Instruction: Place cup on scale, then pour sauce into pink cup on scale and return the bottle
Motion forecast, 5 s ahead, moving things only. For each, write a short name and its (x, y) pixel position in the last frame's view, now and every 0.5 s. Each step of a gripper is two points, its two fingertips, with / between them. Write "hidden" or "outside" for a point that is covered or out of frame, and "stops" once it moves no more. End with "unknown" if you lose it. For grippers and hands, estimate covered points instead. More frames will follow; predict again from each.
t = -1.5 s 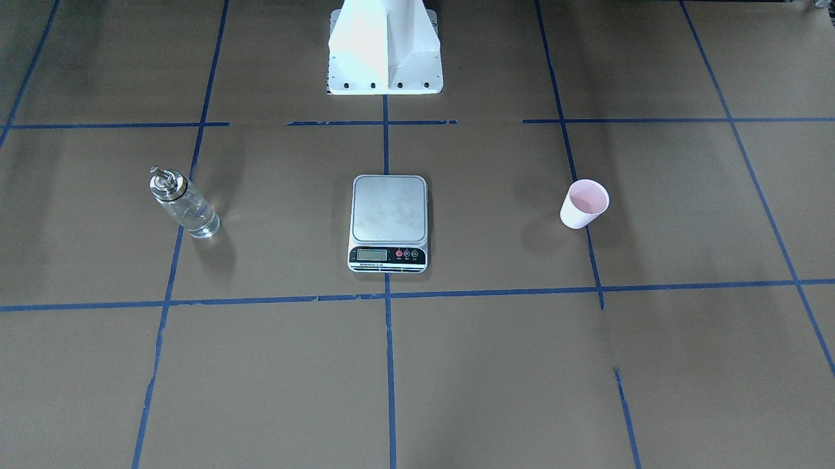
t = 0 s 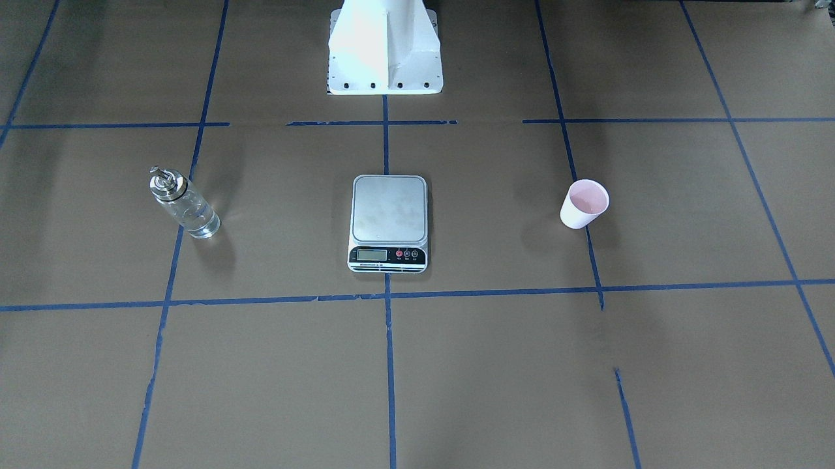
pink cup: (583, 205) (583, 205) (583, 205) (583, 205) (583, 205) (583, 205) (583, 205) (568, 204) (545, 203) (492, 202) (429, 200)
robot's left gripper: outside outside outside/(809, 162) (758, 201)/(710, 189) (653, 197)/(621, 192) (613, 195)/(591, 194) (614, 201)/(594, 201) (598, 199)/(596, 199) (574, 200)/(573, 200) (487, 198)/(485, 198) (438, 200)/(437, 200)

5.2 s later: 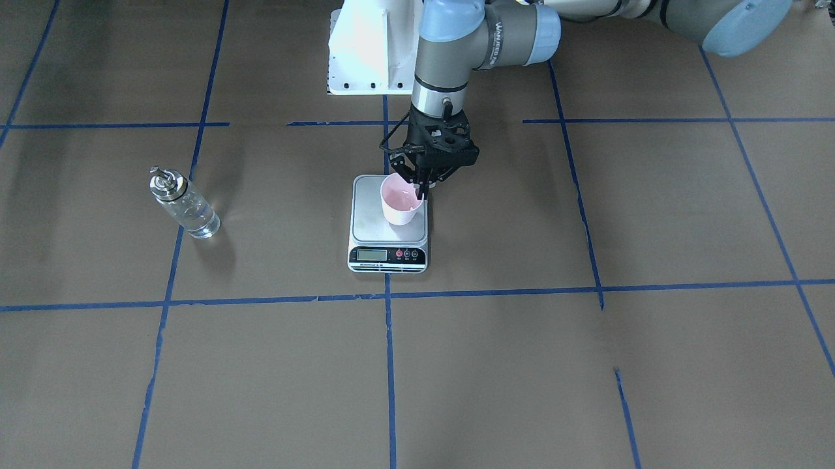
robot's left gripper: (420, 196)/(419, 196) (412, 198)/(408, 199) (436, 186)/(394, 186) (514, 161)/(462, 151) (698, 180)/(635, 164) outside outside outside outside stops
robot's right gripper: outside outside outside outside (18, 175)/outside (125, 143)/(69, 161) (201, 124)/(148, 137) (251, 123)/(203, 132) (253, 138)/(206, 148) (235, 160)/(186, 168) (219, 180)/(169, 187)

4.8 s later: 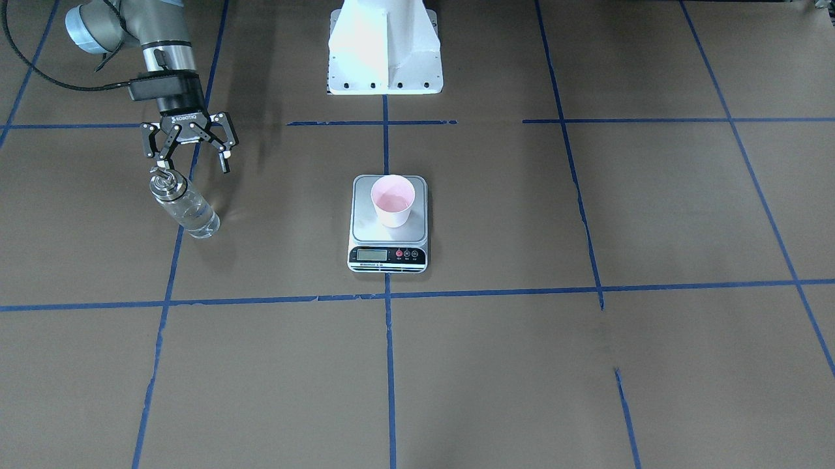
clear bottle with metal spout: (185, 203) (185, 203) (185, 203) (184, 203) (180, 203) (185, 206) (201, 212) (239, 201) (277, 189) (286, 196) (294, 203)
robot's right gripper: (225, 173)/(176, 180) (214, 191)/(164, 197) (211, 203)/(159, 208) (208, 207)/(156, 212) (196, 212)/(159, 215) (194, 214)/(153, 217) (223, 220)/(180, 223) (268, 222)/(228, 221) (303, 199)/(273, 191) (322, 204)/(305, 192) (317, 216)/(307, 204)

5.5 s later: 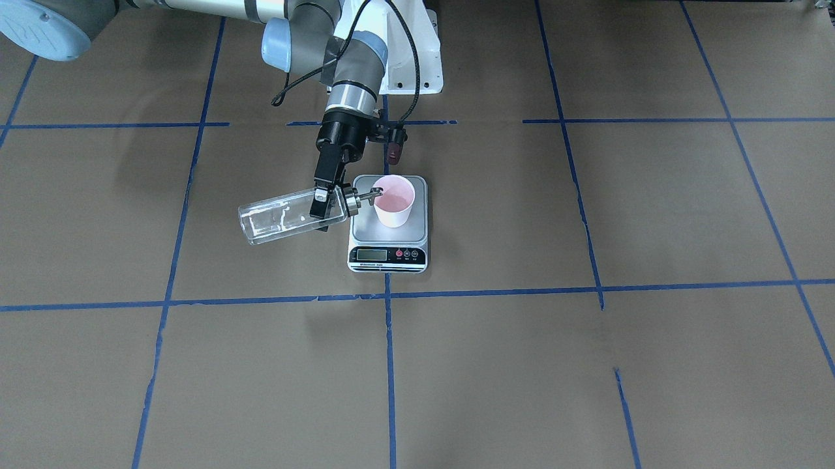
clear bottle with metal spout: (299, 214) (300, 209) (301, 204) (301, 202) (301, 202) (301, 202) (301, 202) (301, 202) (304, 208) (312, 199) (320, 185)
robot's right gripper: (319, 228)/(316, 217) (320, 221)/(322, 206) (319, 218)/(323, 203) (319, 218)/(323, 202) (319, 218)/(323, 202) (319, 218)/(323, 202) (319, 218)/(323, 202) (320, 217)/(322, 202) (327, 218)/(314, 205) (349, 201)/(320, 196) (365, 178)/(328, 180)

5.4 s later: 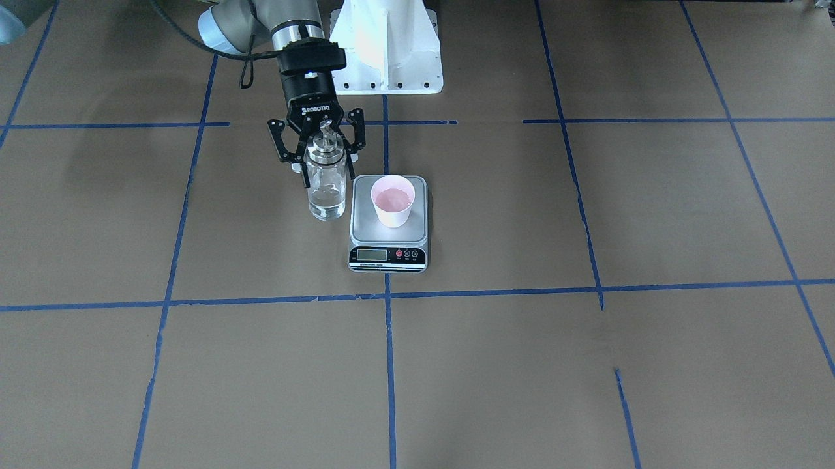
clear bottle with metal spout: (326, 175) (278, 180) (230, 186) (181, 191) (179, 197) stops
robot's right gripper: (349, 179)/(310, 186) (282, 200)/(243, 205) (222, 202)/(184, 203) (194, 201)/(157, 203) (192, 207)/(156, 209) (191, 209)/(152, 211) (197, 205)/(145, 207) (206, 198)/(155, 201) (219, 182)/(170, 186) (204, 179)/(155, 182) (168, 182)/(115, 185)

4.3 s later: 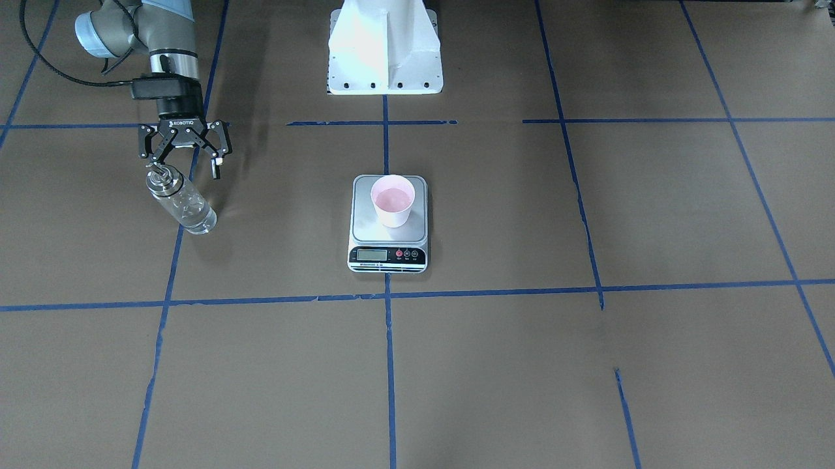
robot's right gripper: (214, 180)/(165, 183) (190, 178)/(139, 180) (134, 195)/(77, 198) (52, 208)/outside outside outside outside outside outside outside outside

